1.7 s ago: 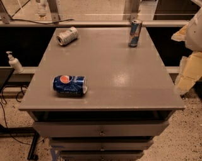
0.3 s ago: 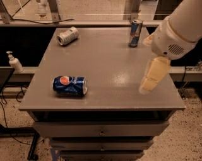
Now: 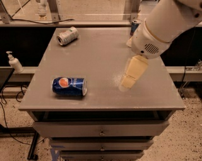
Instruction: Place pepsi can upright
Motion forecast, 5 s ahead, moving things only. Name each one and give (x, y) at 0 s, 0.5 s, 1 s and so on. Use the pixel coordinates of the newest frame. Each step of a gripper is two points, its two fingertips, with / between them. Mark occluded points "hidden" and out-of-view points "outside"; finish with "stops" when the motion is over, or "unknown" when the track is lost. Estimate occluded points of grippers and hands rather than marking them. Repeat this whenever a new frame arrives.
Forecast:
blue pepsi can: (69, 86) (69, 86) (69, 86) (69, 86) (69, 86) (70, 86) (70, 86) (71, 84) (74, 76) (78, 65) (81, 54)
robot gripper: (123, 89)/(128, 44) (98, 88)/(107, 44) (90, 87)/(102, 44) (87, 87)/(98, 46) (74, 92)/(84, 52) (65, 95)/(73, 58) (61, 97)/(67, 61) (61, 94)/(66, 68) (65, 83)/(69, 66) (68, 71)/(74, 54) (71, 58)/(78, 43)

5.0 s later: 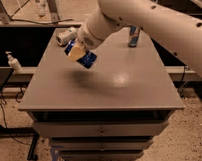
blue pepsi can: (81, 54) (81, 53) (81, 52) (87, 54) (92, 56) (98, 60) (102, 64) (103, 67) (104, 70) (104, 73) (107, 75)
robot gripper: (71, 58)/(78, 43) (71, 55)/(78, 40) (72, 51)/(79, 37) (78, 54)/(86, 39) (83, 56)/(91, 41) (90, 60)/(98, 45) (95, 65)/(103, 49) (96, 69)/(104, 52) (97, 72)/(105, 55) (98, 75)/(105, 58) (100, 82)/(106, 57)

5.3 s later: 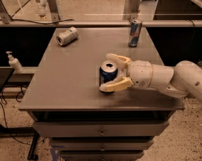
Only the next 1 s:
robot gripper: (101, 88)/(108, 56) (115, 94)/(124, 51) (136, 92)/(144, 48)

